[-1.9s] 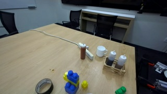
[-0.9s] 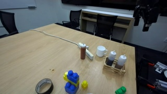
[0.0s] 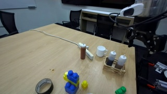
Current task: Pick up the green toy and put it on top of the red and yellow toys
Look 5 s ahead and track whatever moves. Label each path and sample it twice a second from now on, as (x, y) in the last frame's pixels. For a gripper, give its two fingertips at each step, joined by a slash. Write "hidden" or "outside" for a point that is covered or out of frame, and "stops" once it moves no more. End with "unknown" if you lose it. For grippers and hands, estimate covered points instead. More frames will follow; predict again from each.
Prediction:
gripper: (130, 47)/(147, 56) (127, 50)/(144, 60) (129, 70)/(147, 83) (129, 70)/(147, 83) (123, 74)/(140, 87) (124, 76)/(139, 90) (123, 80)/(139, 93) (121, 82)/outside (121, 82)/outside (119, 83)/outside (119, 83)/outside

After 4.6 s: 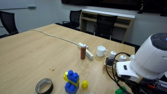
green toy block: (121, 91) (121, 91) (121, 91) (121, 91) (123, 91) (130, 93) (131, 93) hidden hidden hidden hidden
gripper: (119, 83)/outside (120, 84)/outside (117, 82)/outside (117, 87)/outside (120, 90)/outside (127, 92)/outside outside outside outside outside outside

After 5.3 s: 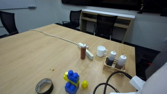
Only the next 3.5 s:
gripper: outside outside outside outside outside (106, 86)/outside (97, 70)/(105, 86) (95, 72)/(101, 87)

